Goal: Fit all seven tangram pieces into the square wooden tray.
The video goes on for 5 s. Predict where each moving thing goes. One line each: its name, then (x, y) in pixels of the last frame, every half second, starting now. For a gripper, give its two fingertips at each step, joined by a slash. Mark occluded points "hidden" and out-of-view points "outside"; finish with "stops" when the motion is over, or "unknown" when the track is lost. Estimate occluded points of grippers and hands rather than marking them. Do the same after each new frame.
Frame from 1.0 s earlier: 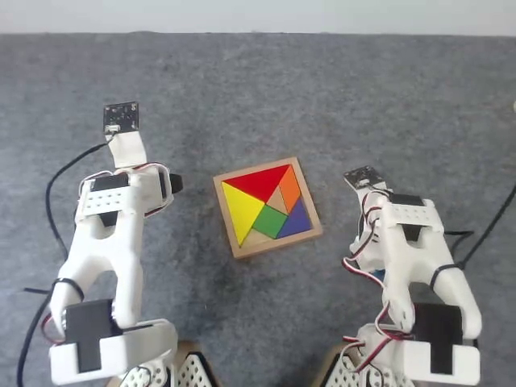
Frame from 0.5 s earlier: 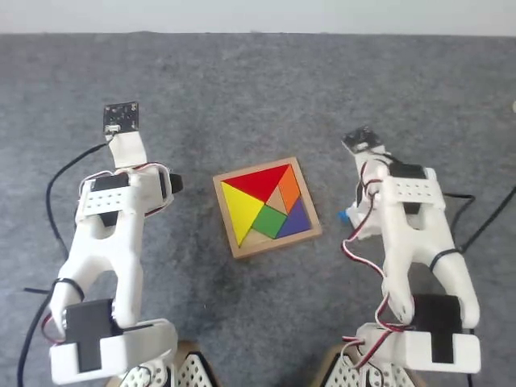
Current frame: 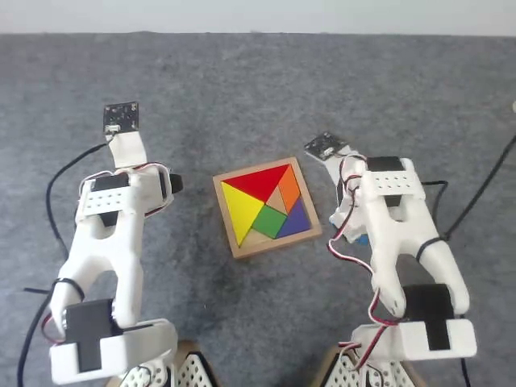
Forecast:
blue triangle tangram piece: (364, 231) (364, 231) (360, 225) (355, 219) hidden hidden hidden hidden hidden hidden hidden
left gripper: (152, 202)/(135, 203) (152, 202)/(135, 203) (152, 202)/(135, 203) (152, 202)/(135, 203) (133, 203)/(118, 207) (107, 206)/(93, 214) (106, 206)/(92, 214) (102, 206)/(89, 214) (89, 203)/(76, 212) (64, 203)/(52, 213) (39, 206)/(27, 217)
right gripper: (356, 232)/(373, 223) (357, 234)/(372, 225) (353, 228)/(367, 218) (348, 221)/(362, 212) (304, 232)/(313, 219) (259, 244)/(264, 228) (255, 244)/(260, 228) (255, 244)/(260, 229) (256, 245)/(261, 230) (257, 246)/(262, 230) (258, 252)/(262, 235)

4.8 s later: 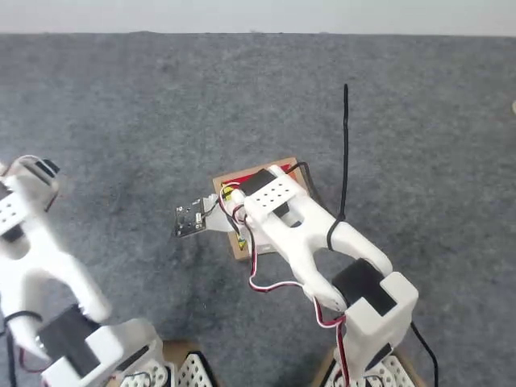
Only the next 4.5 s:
left gripper: (39, 206)/(27, 217) (39, 206)/(27, 217) (51, 198)/(37, 207) (120, 204)/(104, 207) (215, 228)/(198, 221) (228, 231)/(212, 223) (234, 219)/(215, 212) (206, 204)/(174, 201) (200, 210)/(157, 209) (202, 214)/(161, 213)
right gripper: (257, 247)/(262, 230) (259, 260)/(263, 243) (279, 248)/(282, 231) (324, 247)/(331, 233) (373, 261)/(387, 253) (379, 260)/(393, 254) (381, 258)/(395, 252) (389, 246)/(402, 242) (388, 238)/(401, 236) (385, 240)/(397, 238)

